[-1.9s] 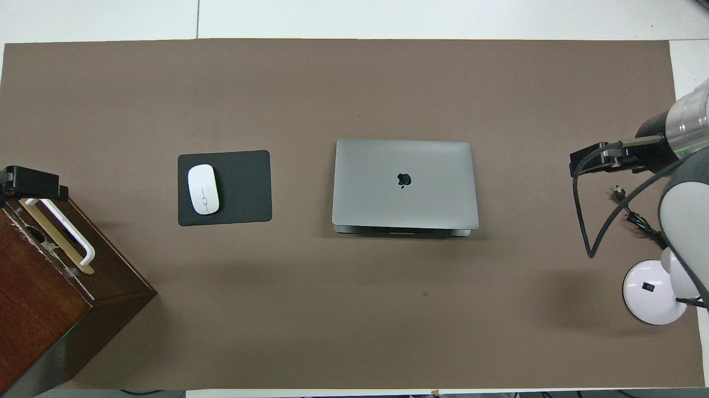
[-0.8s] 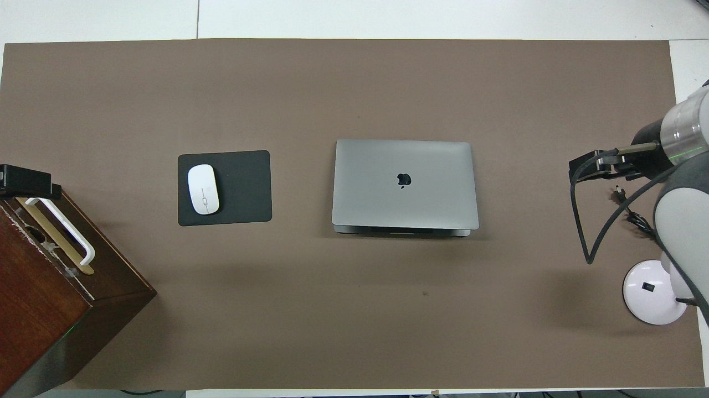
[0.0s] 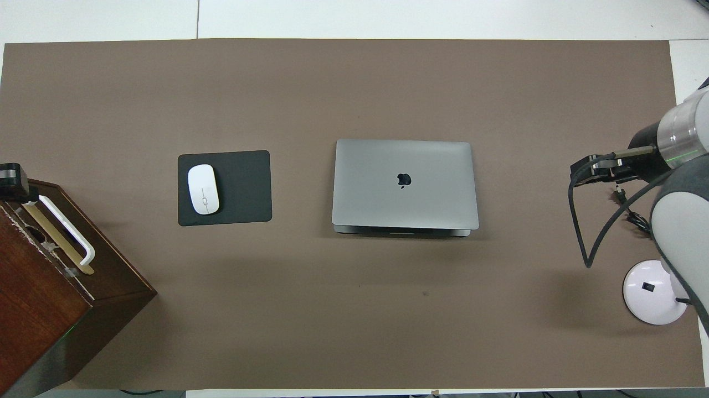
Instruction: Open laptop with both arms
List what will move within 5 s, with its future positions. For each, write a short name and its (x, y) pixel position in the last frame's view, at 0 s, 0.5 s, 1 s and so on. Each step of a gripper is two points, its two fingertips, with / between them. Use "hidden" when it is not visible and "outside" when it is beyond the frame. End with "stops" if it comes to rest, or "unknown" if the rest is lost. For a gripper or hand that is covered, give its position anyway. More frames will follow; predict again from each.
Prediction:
robot's left gripper: (33, 193)/(21, 196) (19, 168)/(19, 168) (50, 139)/(49, 139) (139, 161)/(138, 161) (201, 191)/(201, 191) (270, 222)/(270, 222) (322, 260)/(322, 260) (334, 275)/(334, 275) (339, 271)/(338, 270) (343, 254)/(343, 254) (339, 237)/(339, 237)
robot's right gripper: (616, 176)/(575, 179) (593, 187)/(559, 189) (579, 199)/(557, 200) (559, 202)/(535, 204) (519, 218)/(490, 217) (499, 222)/(459, 201) (463, 221)/(435, 186) (428, 229)/(413, 190) (415, 226)/(406, 187) (412, 227)/(406, 188) (410, 231)/(404, 192)

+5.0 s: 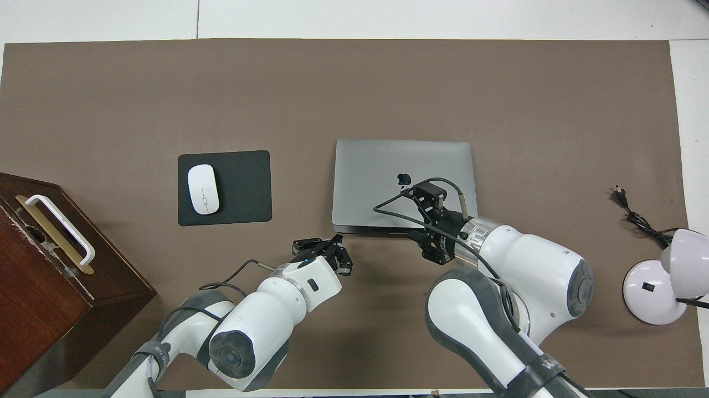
robot's left gripper: (339, 237)/(339, 236) (344, 231)/(343, 230) (342, 228)/(341, 228) stops
robot's right gripper: (410, 231)/(404, 193) (406, 240)/(399, 203) (405, 243)/(397, 206) (403, 245)/(395, 207) (401, 248)/(392, 211) (400, 252)/(391, 214) (403, 252)/(393, 216) (409, 243)/(398, 207) (411, 229)/(400, 193) (409, 221)/(397, 185) (408, 197)/(397, 160)

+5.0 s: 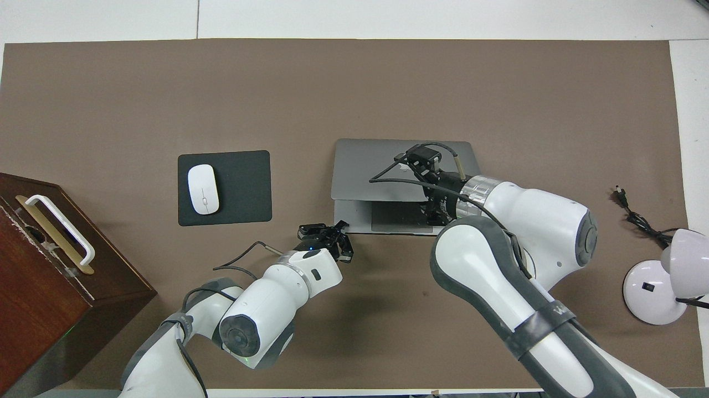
silver laptop: (405, 188) (405, 187) (405, 183) (406, 179) (406, 172) stops
robot's left gripper: (342, 222)/(342, 222) (342, 222)/(342, 222) (342, 222)/(342, 222) (342, 222)/(342, 222) (342, 222)/(342, 222) (342, 222)/(342, 222) (342, 222)/(341, 222) (342, 222)/(341, 221) (334, 210)/(334, 210) (321, 202)/(321, 202) (293, 201)/(293, 201)
robot's right gripper: (408, 196)/(397, 159) (410, 173)/(398, 136) (420, 150)/(408, 112) (430, 126)/(418, 87) (434, 109)/(423, 69) (427, 113)/(417, 71) (429, 119)/(410, 81) (446, 145)/(413, 119) (482, 177)/(438, 162) (537, 198)/(486, 189) (568, 214)/(513, 207)

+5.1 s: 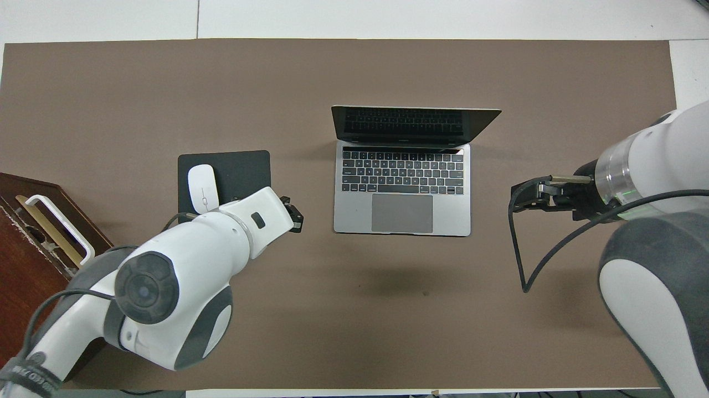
robot's left gripper: (284, 200)/(284, 200) (211, 199)/(210, 199) (125, 202)/(103, 198) (63, 203)/(7, 199) (36, 199)/outside (43, 185)/outside (54, 192)/outside (46, 182)/outside stops
robot's right gripper: (572, 212)/(517, 205) (623, 186)/(565, 186) (656, 187)/(596, 186) (673, 181)/(616, 178) (697, 164)/(637, 162) (693, 164)/(632, 163) (693, 163)/(633, 163) (694, 163)/(634, 163) (706, 160)/(643, 160) (694, 163)/(633, 163) (689, 168)/(627, 170)

